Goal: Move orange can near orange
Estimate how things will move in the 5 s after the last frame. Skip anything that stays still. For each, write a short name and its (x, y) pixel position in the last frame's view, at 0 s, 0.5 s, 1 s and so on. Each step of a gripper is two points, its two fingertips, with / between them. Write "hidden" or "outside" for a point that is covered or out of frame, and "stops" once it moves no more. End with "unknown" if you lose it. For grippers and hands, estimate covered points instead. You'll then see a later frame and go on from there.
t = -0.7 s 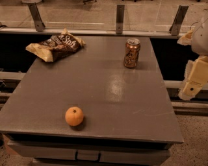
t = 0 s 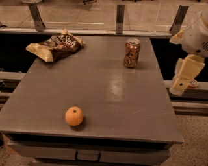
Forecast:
orange soda can: (132, 53) (132, 53) (132, 53) (132, 53) (132, 53) (130, 55) (125, 56) (120, 57) (114, 58) (100, 68) (92, 75)
robot gripper with beige fingers: (175, 92)/(171, 41) (153, 78)/(155, 35) (137, 66)/(144, 31) (130, 61)/(141, 33) (126, 58)/(136, 37) (124, 55)/(130, 42) (119, 55)/(125, 44) (114, 56)/(120, 45) (109, 57)/(114, 46) (95, 67)/(100, 54) (85, 75)/(90, 61)

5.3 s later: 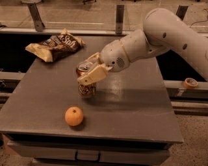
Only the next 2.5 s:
orange soda can: (86, 80) (88, 83) (89, 87) (90, 90) stops
robot gripper with beige fingers: (79, 81)/(84, 65) (80, 85)/(84, 67) (83, 94)/(83, 69) (91, 94)/(88, 62) (104, 76)/(105, 38) (118, 58)/(122, 14)

